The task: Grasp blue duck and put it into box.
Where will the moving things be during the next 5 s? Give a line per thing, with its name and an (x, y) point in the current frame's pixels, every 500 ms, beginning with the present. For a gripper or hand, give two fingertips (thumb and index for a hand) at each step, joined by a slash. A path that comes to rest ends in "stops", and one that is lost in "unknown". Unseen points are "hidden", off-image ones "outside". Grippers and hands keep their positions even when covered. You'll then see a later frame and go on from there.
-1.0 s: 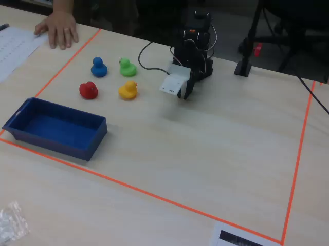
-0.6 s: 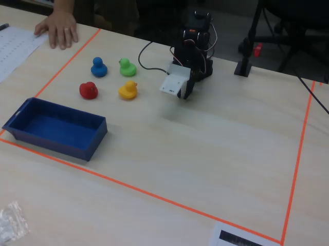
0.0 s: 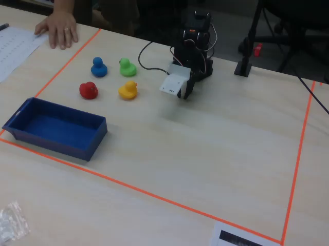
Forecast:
black robot gripper: (179, 97)/(185, 98) (179, 97)/(185, 98) (179, 97)/(185, 99) (156, 83)/(164, 88) (110, 50)/(114, 59) (82, 33)/(82, 45) (78, 36)/(74, 48) (81, 42)/(76, 55) (88, 50)/(85, 64) (93, 58)/(90, 71) (95, 63)/(93, 72)

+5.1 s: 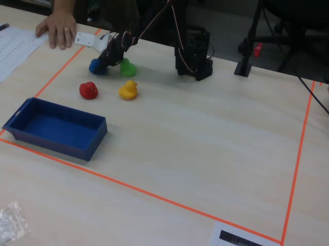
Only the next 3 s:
blue rubber duck: (98, 67) (88, 60) (81, 92) (76, 120) (76, 127) stops
black robot gripper: (95, 64)/(93, 72) (85, 57)/(83, 64) (78, 91)/(77, 97) (70, 112)/(72, 120) (94, 111)/(96, 118) (135, 105)/(139, 108) (177, 98)/(181, 99)
human hand on the right: (36, 36)/(53, 48) (36, 36)/(53, 48) (36, 36)/(53, 48) (44, 21)/(56, 33) (57, 12)/(67, 23) (72, 14)/(82, 23) (87, 15)/(97, 22)

